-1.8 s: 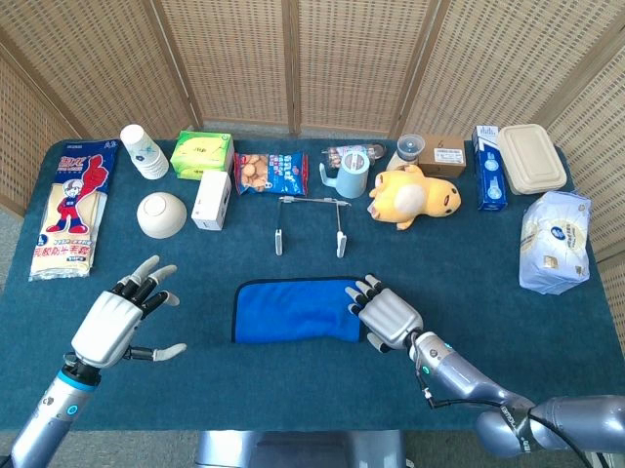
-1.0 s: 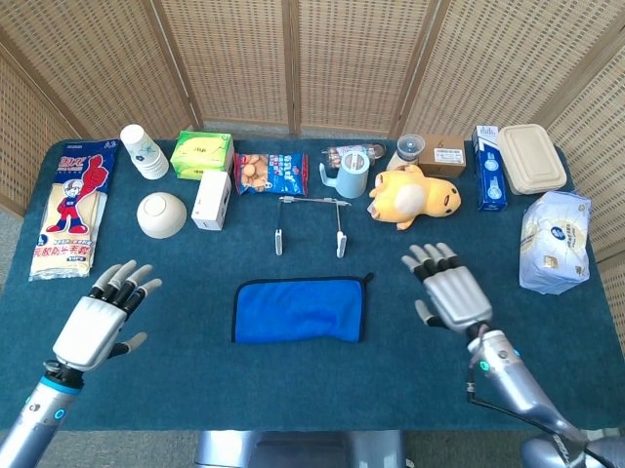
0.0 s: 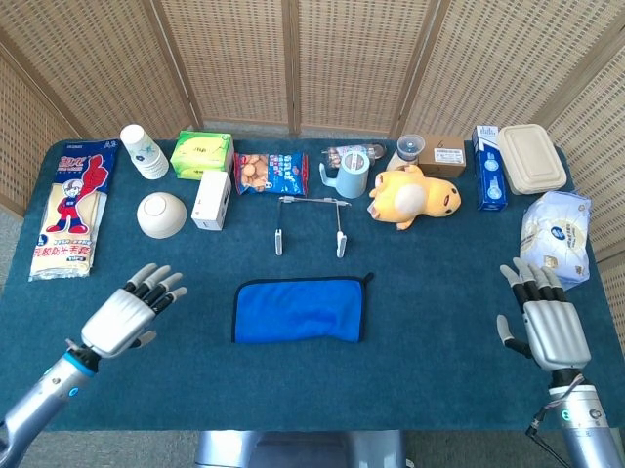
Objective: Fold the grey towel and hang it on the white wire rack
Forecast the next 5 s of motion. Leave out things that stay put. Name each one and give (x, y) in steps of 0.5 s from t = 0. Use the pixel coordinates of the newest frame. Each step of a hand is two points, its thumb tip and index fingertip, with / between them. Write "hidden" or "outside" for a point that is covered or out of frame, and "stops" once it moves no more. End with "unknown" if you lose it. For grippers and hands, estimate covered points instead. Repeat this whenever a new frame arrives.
blue towel with black trim: (299, 310) (299, 310) (299, 310) (299, 310) (299, 310) (299, 310) (300, 310) (301, 310) (302, 309) (301, 306) (283, 293)
left robot hand: (155, 333)/(186, 290) (191, 324)/(223, 287) (221, 317)/(254, 286) (230, 316)/(262, 287) (236, 314)/(268, 287) (239, 313)/(271, 287) (244, 311)/(270, 293) (248, 309)/(261, 301) (248, 308)/(255, 303) (249, 303)/(255, 296) (248, 289)/(256, 277)
right robot hand: (500, 317)/(502, 267) (512, 320)/(518, 270) (524, 323)/(533, 273) (532, 326)/(543, 275) (539, 329)/(551, 278) (543, 330)/(555, 279) (546, 331)/(559, 280) (549, 331)/(563, 280) (550, 331)/(565, 280) stops

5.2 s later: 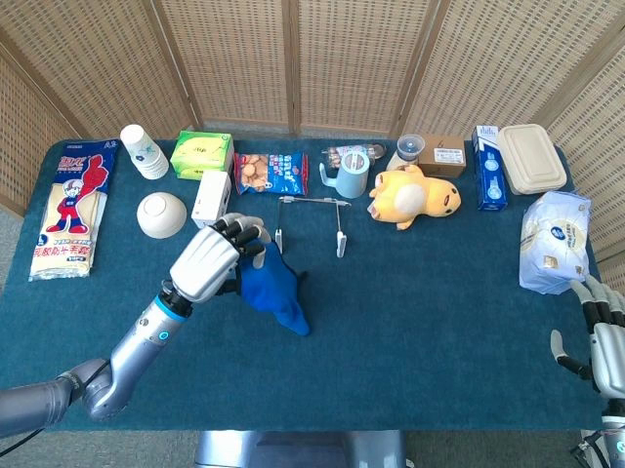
blue towel with black trim: (270, 286) (268, 256) (291, 231) (302, 208) (316, 196) (316, 197) (316, 200) (317, 204) (316, 210) (311, 216) (311, 216)
left robot hand: (248, 281)/(257, 267) (250, 250)/(257, 231) (272, 219)/(280, 200) (287, 189)/(293, 170) (311, 171)/(315, 150) (311, 165)/(314, 147) (312, 170)/(315, 154) (325, 180)/(327, 161) (322, 166)/(337, 107) (314, 160)/(325, 90) (285, 176)/(293, 105)
right robot hand: (555, 331)/(571, 282) (559, 333)/(575, 285) (567, 339)/(586, 291) (573, 344)/(595, 296) (582, 350)/(605, 303) (586, 351)/(610, 304) (590, 353)/(615, 307) (601, 356)/(623, 312) (601, 356)/(623, 312) (599, 349)/(623, 303) (586, 335)/(610, 285)

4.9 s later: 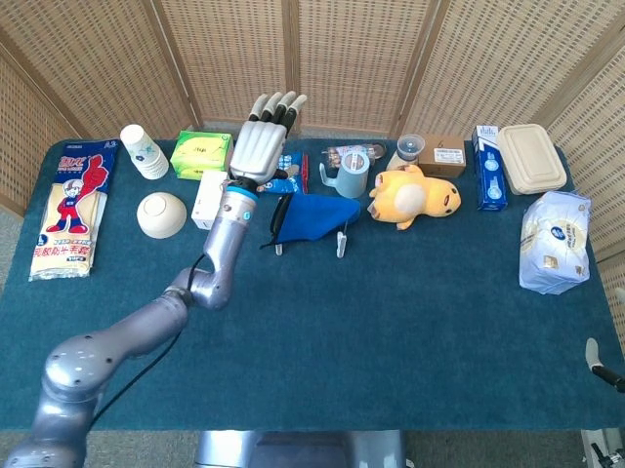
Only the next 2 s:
left robot hand: (297, 168)/(306, 97) (237, 212)/(240, 139) (143, 283)/(138, 210) (79, 340)/(71, 270) (65, 356)/(51, 287)
right robot hand: (591, 339)/(617, 290) (565, 320)/(580, 267) (547, 315)/(554, 261) (534, 318)/(536, 266) (531, 325)/(533, 273)

